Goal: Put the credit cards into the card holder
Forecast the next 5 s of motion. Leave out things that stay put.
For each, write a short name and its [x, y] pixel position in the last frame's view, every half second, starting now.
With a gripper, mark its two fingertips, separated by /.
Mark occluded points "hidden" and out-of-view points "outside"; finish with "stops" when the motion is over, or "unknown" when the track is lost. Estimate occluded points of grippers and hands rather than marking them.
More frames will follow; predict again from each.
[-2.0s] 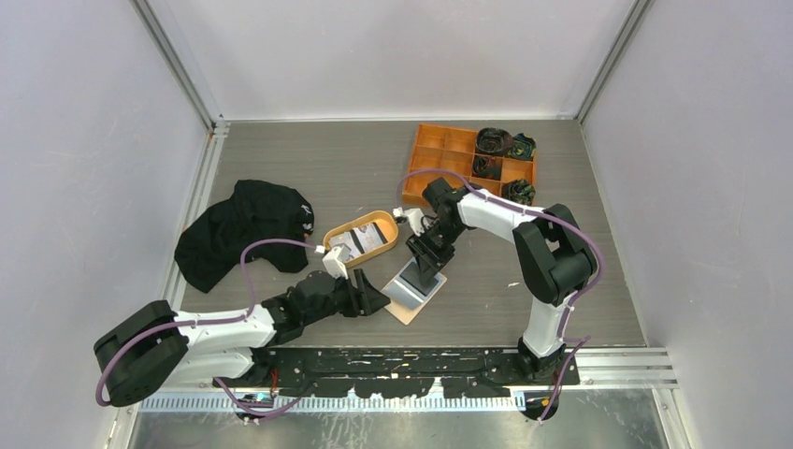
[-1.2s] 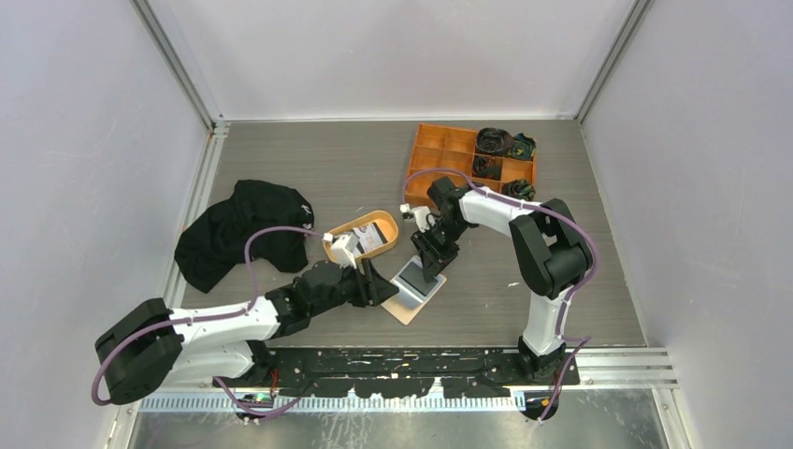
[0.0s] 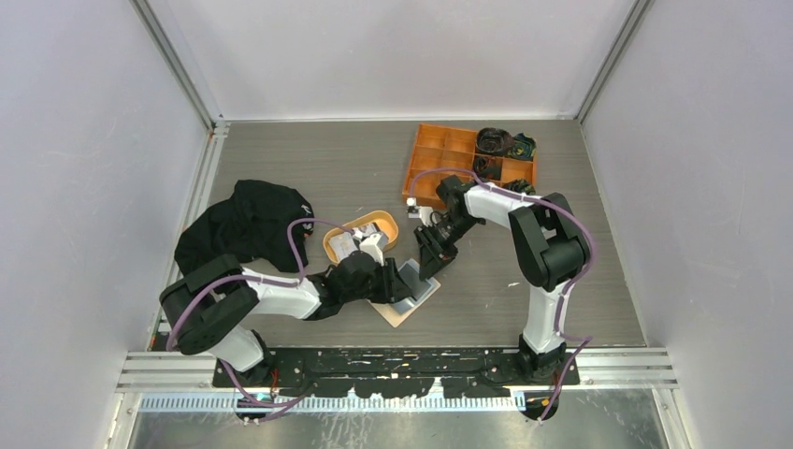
dark grey credit card: [413, 282] [410, 283] [405, 284] [402, 286] [399, 289] [397, 292] [395, 294] hidden hidden hidden hidden
robot's left gripper: [402, 290]/[411, 290] [402, 290]/[413, 290] [396, 292]/[408, 292] [392, 292]/[403, 291] [390, 292]/[401, 291] [389, 293]/[396, 292] [389, 292]/[397, 291] [385, 294]/[395, 292] [383, 294]/[395, 292] [380, 294]/[392, 292] [366, 290]/[381, 289]
robot's right gripper: [421, 279]/[425, 278] [415, 282]/[420, 282] [410, 281]/[416, 283] [410, 283]/[412, 284] [408, 287]/[409, 288] [404, 290]/[406, 291] [404, 294]/[405, 294] [402, 298]/[403, 298] [403, 298]/[404, 298] [403, 302]/[404, 302] [410, 306]/[411, 289]

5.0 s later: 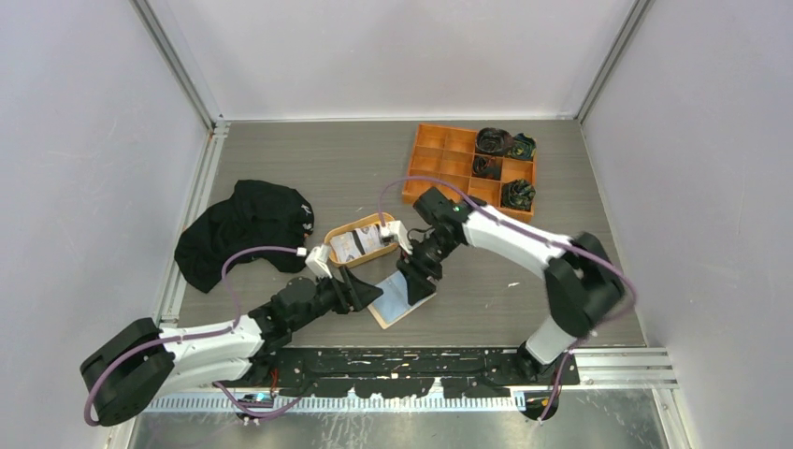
robot's left gripper: [366, 290]/[381, 289] [364, 294]/[378, 293] [357, 295]/[368, 294] [363, 300]/[370, 299] [369, 303]/[377, 301] [376, 299]/[384, 297] [369, 297]/[379, 295] [366, 302]/[378, 299] [370, 299]/[381, 297] [375, 296]/[385, 294] [387, 289]/[396, 287]
robot's right gripper: [409, 303]/[411, 289] [413, 325]/[407, 299] [401, 320]/[396, 293] [399, 311]/[398, 298] [406, 290]/[409, 277] [418, 287]/[422, 276] [417, 290]/[421, 280] [416, 294]/[420, 285] [416, 295]/[420, 287] [415, 297]/[419, 288] [413, 291]/[419, 279]

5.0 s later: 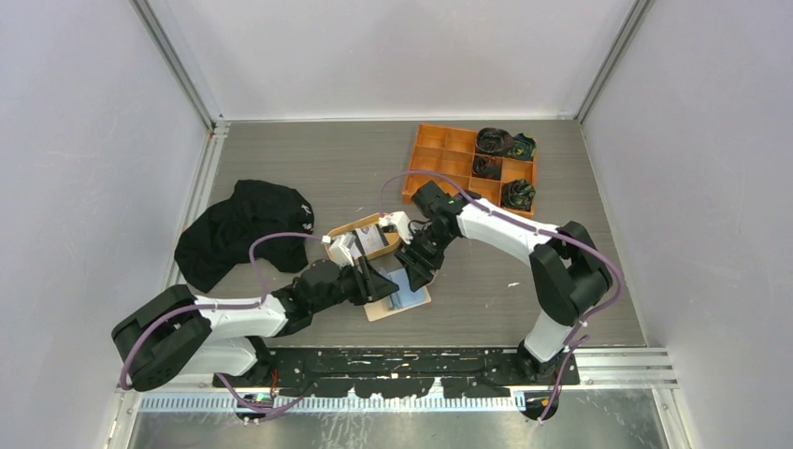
robot's left gripper: [388, 287]/[397, 286] [394, 289]/[402, 287] [392, 288]/[399, 287] [377, 289]/[384, 288] [375, 294]/[382, 293] [375, 294]/[384, 292] [376, 293]/[387, 291] [376, 291]/[391, 289] stops
robot's right gripper: [413, 289]/[418, 276] [405, 294]/[410, 286] [401, 288]/[407, 284] [399, 286]/[401, 285] [396, 289]/[398, 289] [396, 291]/[397, 291] [395, 292]/[397, 292] stops

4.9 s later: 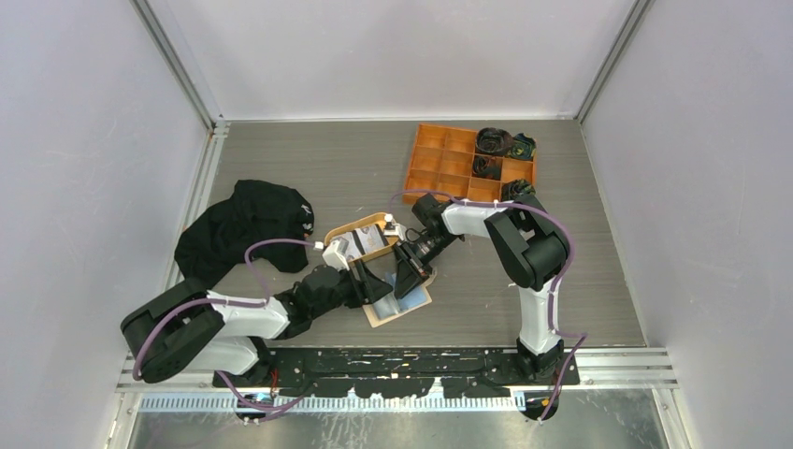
robot's left gripper: [377, 289]/[391, 286] [380, 288]/[390, 285] [378, 289]/[388, 286] [378, 288]/[389, 286] [378, 289]/[388, 286] [375, 293]/[386, 290] [362, 286]/[375, 284] [362, 294]/[371, 293] [387, 298]/[390, 298] [369, 282]/[384, 282] [341, 258]/[371, 258]
robot's right gripper: [396, 297]/[398, 297] [398, 298]/[404, 296] [411, 318]/[409, 290] [406, 317]/[405, 287] [405, 309]/[407, 281] [407, 300]/[412, 273] [409, 282]/[414, 259] [395, 299]/[397, 295] [403, 282]/[405, 279] [418, 259]/[430, 227] [412, 268]/[424, 244]

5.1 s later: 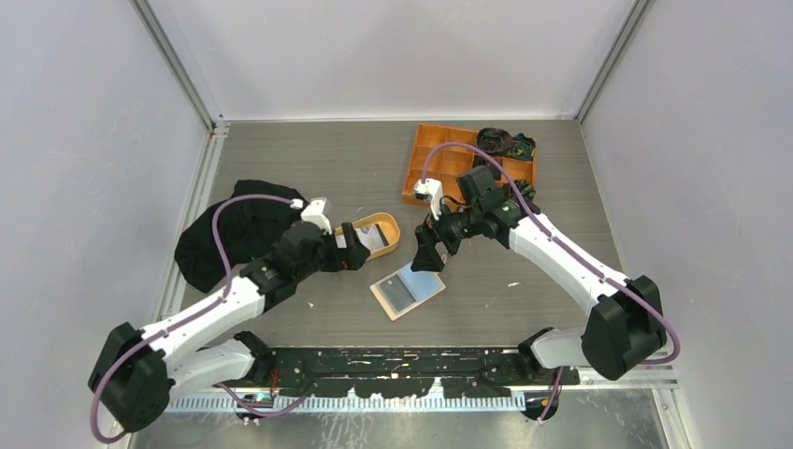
robot's left gripper: [340, 252]/[369, 251] [347, 241]/[364, 240] [336, 238]/[359, 238] [312, 253]/[345, 251] [328, 260]/[354, 257] [337, 258]/[361, 253] [340, 265]/[363, 259] [330, 259]/[354, 255] [322, 260]/[345, 253] [317, 267]/[336, 258] [328, 260]/[335, 256]
robot's right gripper: [412, 266]/[424, 243] [413, 265]/[426, 242] [411, 263]/[424, 244] [375, 241]/[389, 222] [369, 233]/[386, 217] [362, 233]/[380, 216] [353, 229]/[372, 217] [350, 231]/[370, 221] [346, 231]/[365, 225] [348, 242]/[364, 239] [346, 238]/[361, 236]

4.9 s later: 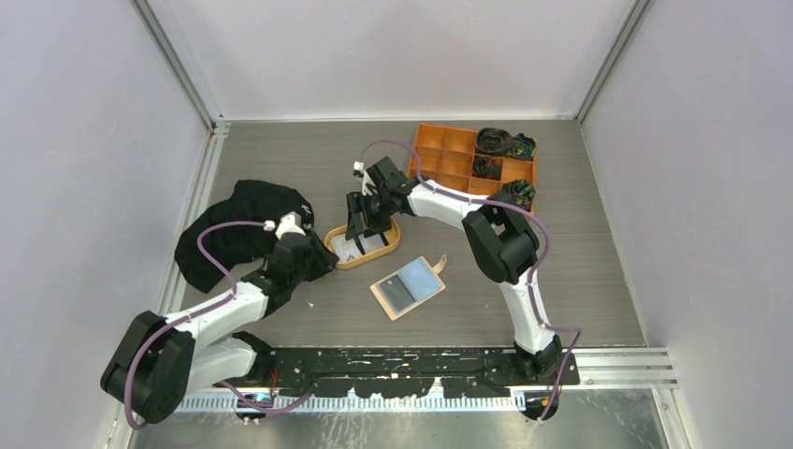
robot's left gripper: [324, 262]/[335, 256] [331, 257]/[334, 255] [330, 256]/[333, 254] [332, 256]/[334, 254] [333, 257]/[337, 255] [336, 256]/[340, 255] [329, 253]/[336, 250] [327, 267]/[334, 264] [332, 273]/[342, 269] [352, 272]/[358, 278] [386, 292]/[394, 310]
robot's right gripper: [347, 239]/[364, 236] [341, 241]/[353, 241] [344, 236]/[351, 238] [337, 244]/[343, 246] [344, 246]/[353, 247] [344, 249]/[351, 250] [352, 246]/[354, 246] [362, 241]/[365, 242] [373, 233]/[373, 233] [390, 227]/[390, 227] [401, 232]/[401, 232]

